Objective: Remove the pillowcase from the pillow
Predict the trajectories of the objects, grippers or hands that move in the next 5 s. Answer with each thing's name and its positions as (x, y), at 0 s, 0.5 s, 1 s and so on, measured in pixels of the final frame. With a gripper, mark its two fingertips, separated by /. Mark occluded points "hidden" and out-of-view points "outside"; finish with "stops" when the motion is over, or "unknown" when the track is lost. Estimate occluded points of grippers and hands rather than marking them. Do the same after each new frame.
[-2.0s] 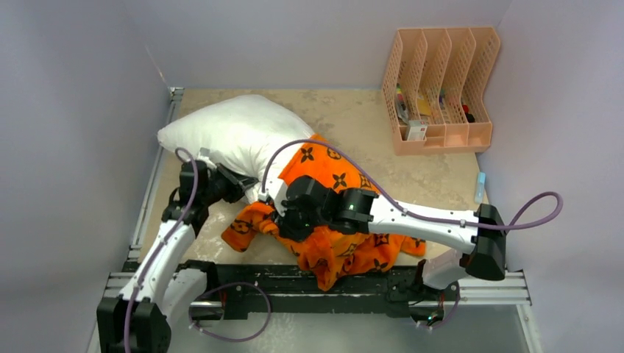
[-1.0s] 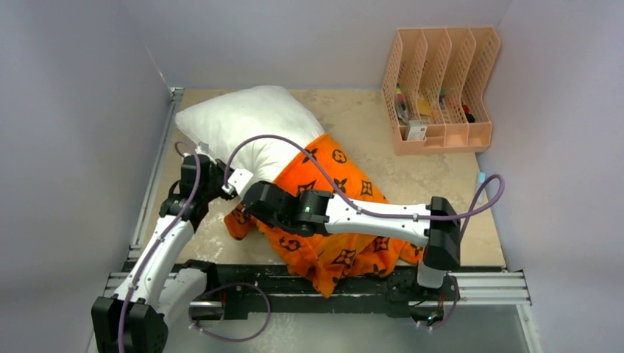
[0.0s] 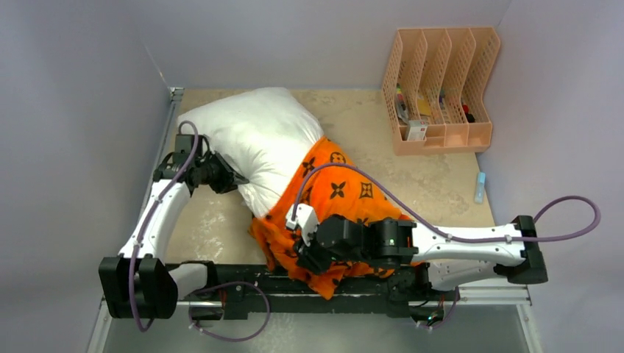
white pillow: (281, 176) (279, 176) (273, 176) (271, 177) (269, 177) (269, 177) (269, 177) (270, 175) (270, 177) (260, 189) (245, 197)
orange patterned pillowcase: (330, 218) (319, 225) (316, 226) (313, 226) (312, 227) (312, 227) (312, 227) (326, 211) (338, 205) (337, 208) (339, 202)
robot's left gripper: (244, 181)/(246, 180) (228, 188)/(229, 186) (224, 191)/(225, 190) (221, 193)/(222, 192) (217, 195)/(219, 193) (185, 147)/(206, 131) (275, 108)/(302, 112) (273, 107)/(299, 114) (271, 134)/(297, 138) (253, 150)/(254, 150) (220, 158)/(221, 156)
robot's right gripper: (296, 262)/(300, 253) (357, 185)/(385, 183) (334, 187)/(339, 188) (374, 201)/(374, 201) (363, 198)/(383, 206) (378, 203)/(395, 224) (362, 207)/(371, 232) (386, 189)/(386, 189) (408, 164)/(408, 164) (424, 155)/(424, 155) (453, 161)/(453, 161)

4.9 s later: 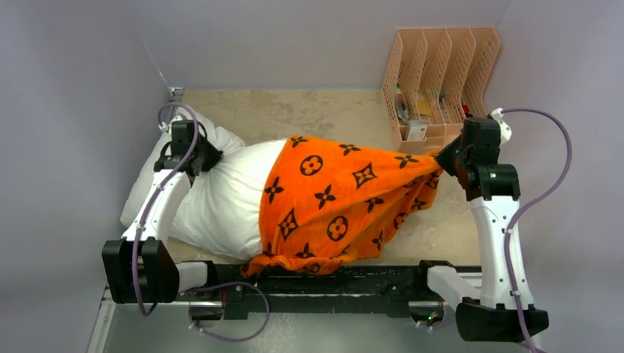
white pillow: (246, 197) (244, 199) (244, 199) (241, 200) (244, 201) (250, 199) (258, 194) (260, 194) (262, 195) (266, 196) (267, 196)
orange patterned pillowcase: (337, 200) (344, 208) (342, 211) (347, 212) (363, 209) (380, 203) (407, 199) (417, 207) (419, 216) stops
robot's left gripper: (218, 158)/(219, 157) (221, 158)/(222, 157) (221, 158)/(222, 157) (223, 158)/(224, 157) (221, 164)/(222, 163) (221, 167)/(222, 166) (219, 168)/(221, 167) (221, 167)/(222, 166) (226, 167)/(227, 166) (223, 170)/(239, 161) (211, 178)/(227, 165)
robot's right gripper: (442, 156)/(442, 156) (427, 155)/(435, 161) (363, 181)/(378, 180) (319, 223)/(323, 223) (391, 189)/(391, 189) (419, 171)/(419, 171) (464, 146)/(464, 146) (425, 172)/(425, 172) (399, 181)/(424, 191) (382, 208)/(400, 215) (371, 166)/(390, 167)

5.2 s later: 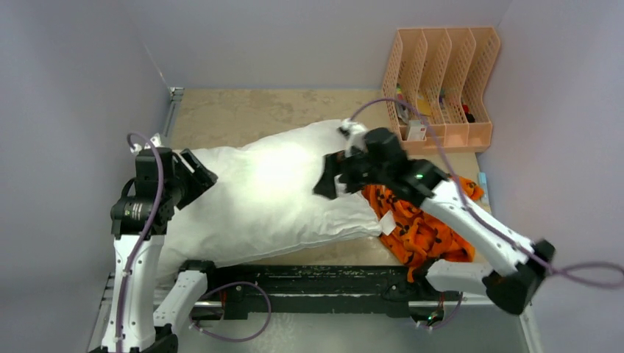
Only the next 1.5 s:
white pillow: (267, 196) (268, 187) (267, 178) (265, 170)
robot's left gripper: (198, 189)/(215, 175) (189, 211)/(202, 202) (200, 170)/(219, 157) (154, 158)/(178, 137)
robot's right gripper: (315, 189)/(337, 180) (310, 181)/(336, 178) (336, 151)/(363, 151) (405, 141)/(436, 147)

